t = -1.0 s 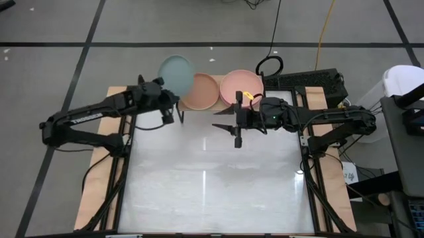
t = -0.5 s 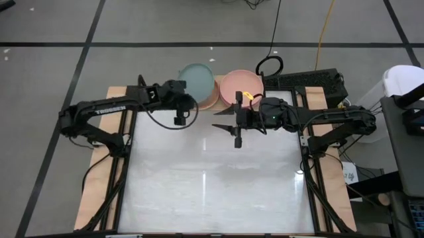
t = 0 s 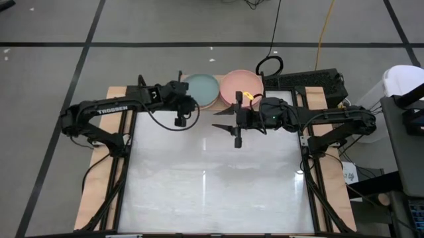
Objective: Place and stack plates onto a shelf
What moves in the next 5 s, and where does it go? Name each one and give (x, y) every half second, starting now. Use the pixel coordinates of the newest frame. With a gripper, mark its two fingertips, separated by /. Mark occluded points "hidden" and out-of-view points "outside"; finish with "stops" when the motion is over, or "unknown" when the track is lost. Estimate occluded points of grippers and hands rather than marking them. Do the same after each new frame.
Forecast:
robot's left gripper: (195, 104)/(195, 106) (190, 97)/(190, 106) (166, 94)/(167, 100) (156, 102)/(157, 108) (153, 110)/(154, 116) (153, 118)/(154, 124) (162, 124)/(162, 129) stops
robot's right gripper: (213, 124)/(214, 115) (213, 124)/(214, 115) (218, 126)/(218, 116) (250, 131)/(251, 121) (282, 129)/(282, 121) (269, 133)/(270, 126) (261, 137)/(262, 130) (259, 141)/(260, 135) stops

